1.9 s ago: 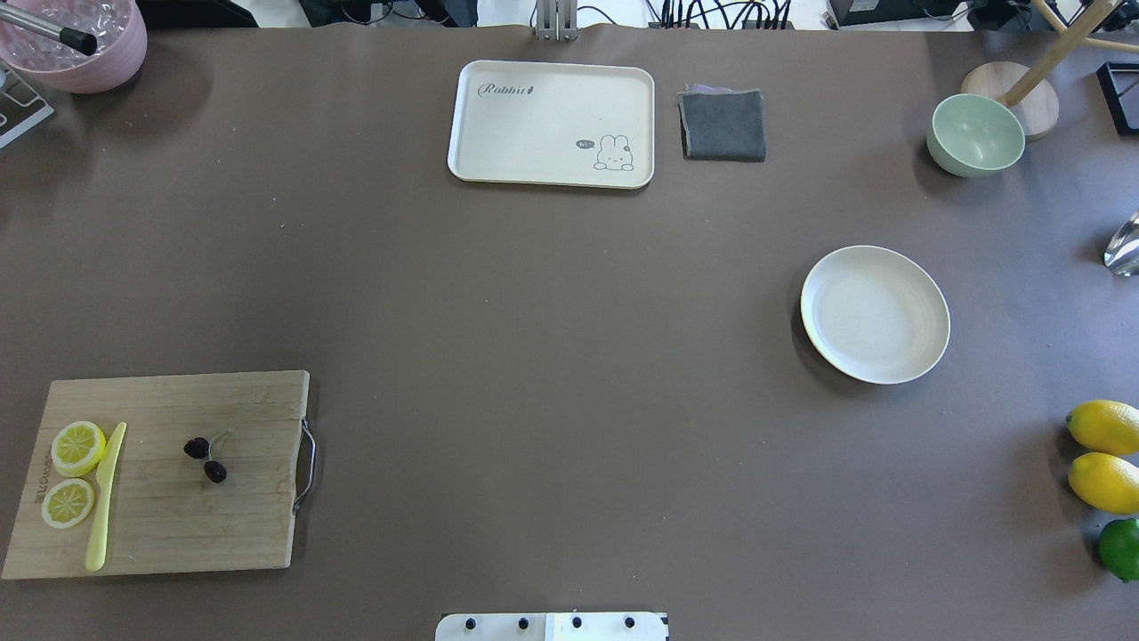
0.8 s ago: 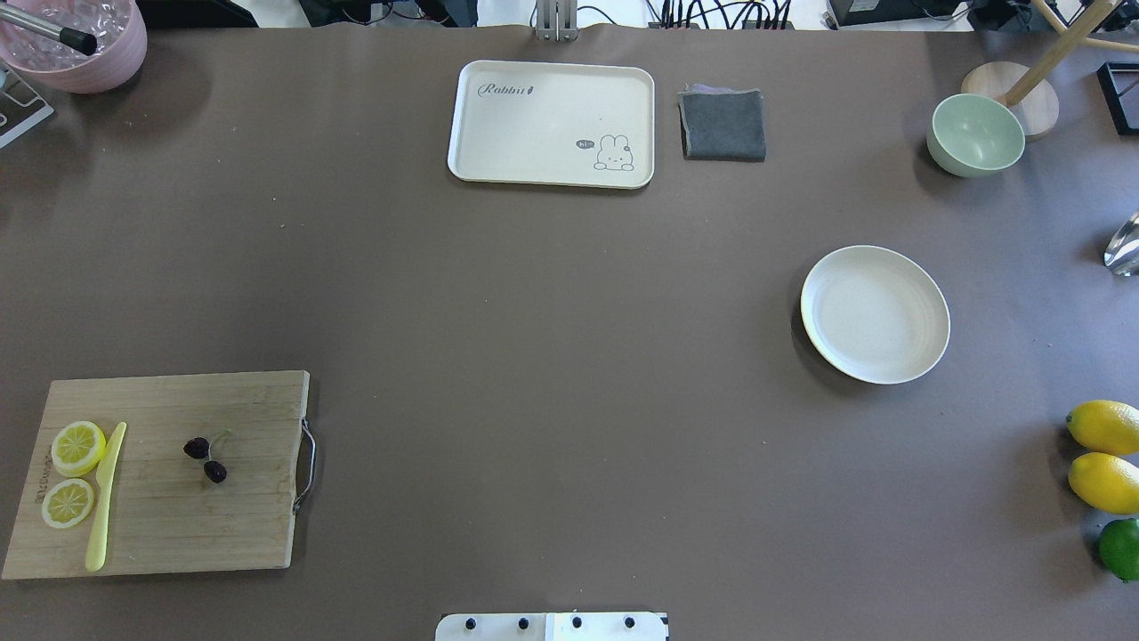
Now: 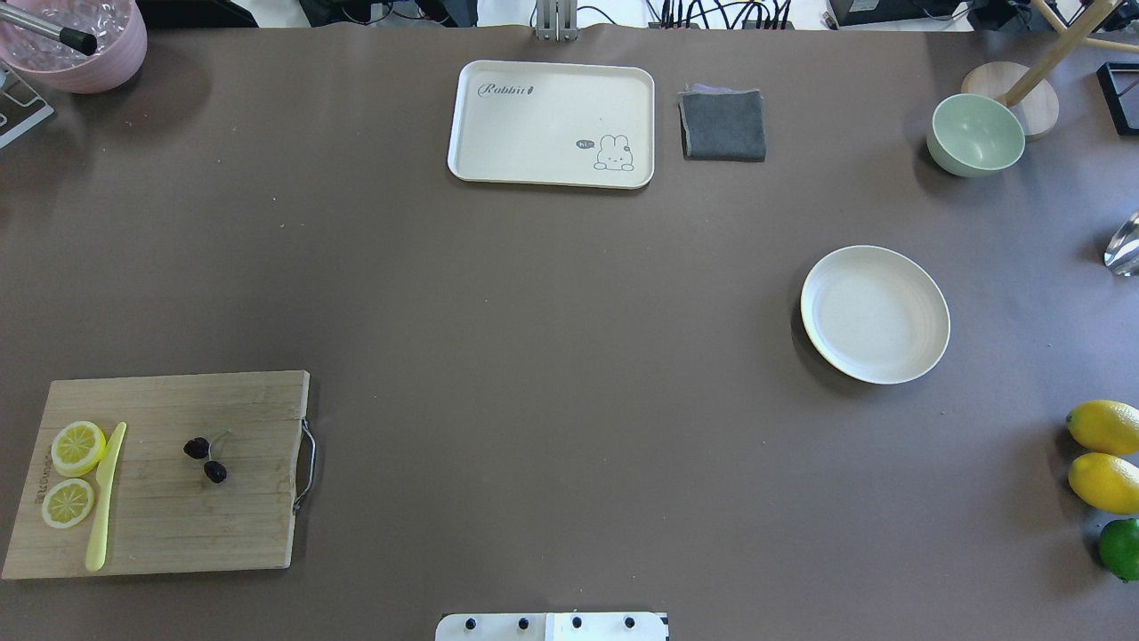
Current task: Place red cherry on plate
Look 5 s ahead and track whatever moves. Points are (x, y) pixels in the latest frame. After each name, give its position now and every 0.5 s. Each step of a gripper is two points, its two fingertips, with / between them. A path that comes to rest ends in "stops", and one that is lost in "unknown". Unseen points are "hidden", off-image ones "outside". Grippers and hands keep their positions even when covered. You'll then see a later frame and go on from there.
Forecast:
round white plate: (876, 315) (876, 315) (876, 315) (876, 315) (873, 315) (866, 314) (858, 314) (777, 309) (657, 349) (581, 387) (548, 403)
robot's left gripper: outside outside outside outside outside outside outside outside (24, 314)/(98, 305) (135, 398)/(205, 383) (173, 436)/(236, 422)
robot's right gripper: outside (1113, 266)/outside (1013, 287)/(1059, 277) (957, 302)/(986, 298) (943, 305)/(971, 302) (932, 313)/(954, 311) (934, 312)/(936, 312) (840, 303)/(842, 303) (691, 365)/(694, 365) (631, 401)/(633, 401) (610, 400)/(629, 401)

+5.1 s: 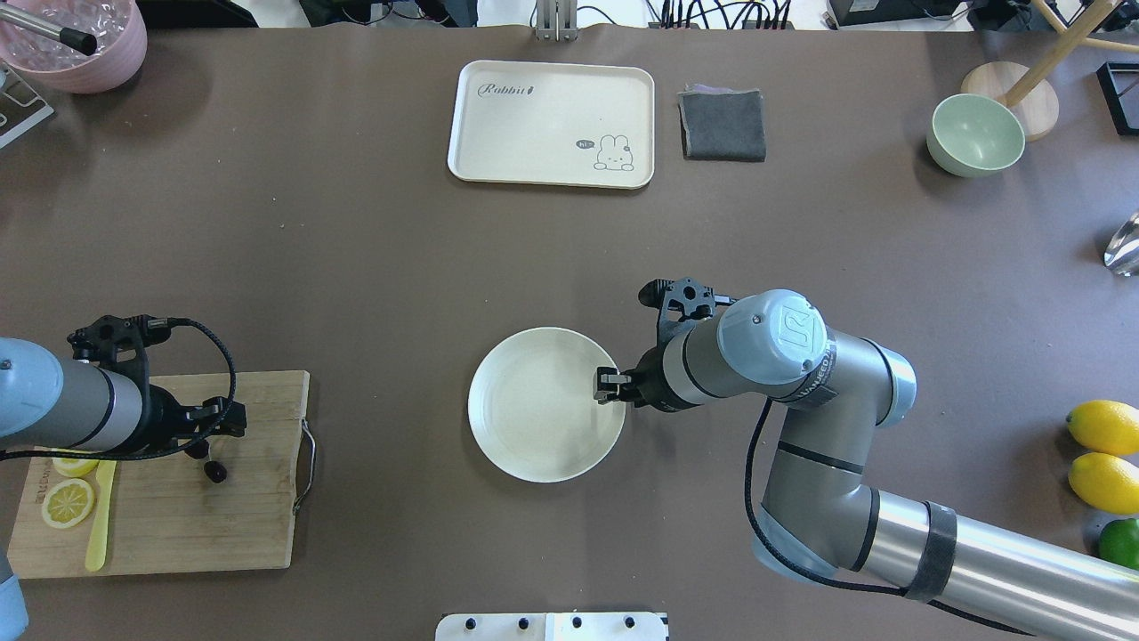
pair of dark red cherries: (205, 458) (204, 458) (231, 451) (314, 427) (404, 418) (494, 409) (520, 407) stops
robot's left gripper: (175, 439)/(237, 425) (177, 446)/(217, 437) (196, 447)/(211, 443) (300, 402)/(314, 397) (444, 368)/(455, 364) (502, 382)/(512, 378) (510, 392)/(540, 379) (412, 354)/(479, 334) (183, 281)/(264, 291) outside outside
robot's right gripper: (605, 397)/(634, 400) (591, 387)/(652, 394) (592, 377)/(652, 385) (674, 312)/(734, 327) (844, 257)/(901, 273) (982, 285)/(1038, 289) (1026, 299)/(1083, 298) (1036, 295)/(1093, 295) (1090, 280)/outside (1127, 271)/outside outside

